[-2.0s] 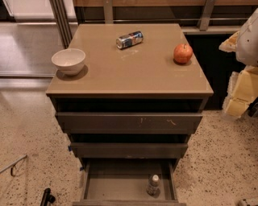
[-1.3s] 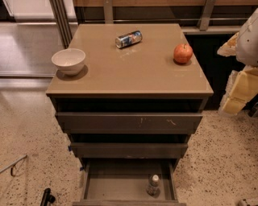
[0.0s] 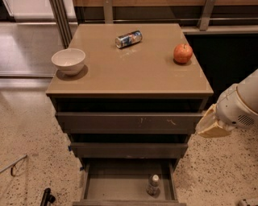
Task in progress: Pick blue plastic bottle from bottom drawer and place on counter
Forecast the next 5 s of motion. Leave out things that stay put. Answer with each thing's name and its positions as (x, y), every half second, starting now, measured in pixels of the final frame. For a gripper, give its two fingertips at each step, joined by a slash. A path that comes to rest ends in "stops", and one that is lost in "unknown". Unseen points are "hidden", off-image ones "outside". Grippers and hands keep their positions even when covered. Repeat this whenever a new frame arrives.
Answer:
robot gripper: (196, 130)/(198, 134) (191, 142)/(193, 146) (186, 152)/(188, 156) (181, 162)/(183, 165) (178, 168)/(179, 171) (174, 173)/(175, 175) (168, 178)/(169, 181) (166, 179)/(167, 182) (163, 180)/(164, 183) (161, 180)/(162, 185) (160, 176)/(161, 187)

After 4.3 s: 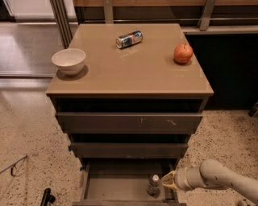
clear plastic bottle with white cap: (153, 185) (153, 185) (153, 185) (153, 185) (153, 185) (153, 185) (153, 185) (153, 185) (153, 185) (152, 184) (150, 180)
robot gripper: (161, 181)/(162, 184) (160, 177)/(161, 186) (159, 174)/(160, 189) (160, 170)/(160, 193) (164, 162)/(163, 200) (160, 164)/(158, 199) (155, 165)/(154, 197) (153, 171)/(152, 190) (152, 174)/(151, 188) (151, 173)/(150, 186) (148, 168)/(147, 182)

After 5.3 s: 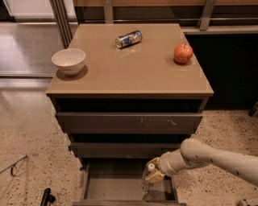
clear plastic bottle with white cap: (149, 178) (151, 172) (152, 160) (152, 145) (153, 131) (153, 125) (154, 108) (158, 79) (156, 71) (154, 63) (152, 60)
robot gripper: (147, 165)/(146, 179) (148, 159)/(147, 173) (149, 146)/(148, 161) (151, 130)/(148, 145) (152, 114)/(148, 130) (152, 107)/(148, 124) (153, 88)/(148, 106) (158, 55)/(151, 74) (156, 49)/(149, 67) (154, 41)/(147, 57) (152, 38)/(146, 53)

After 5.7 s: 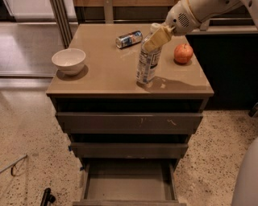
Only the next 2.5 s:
robot gripper: (149, 34)/(144, 47) (149, 36)/(143, 49) (148, 39)/(142, 52) (148, 39)/(142, 52) (148, 37)/(142, 53) (148, 36)/(141, 54)

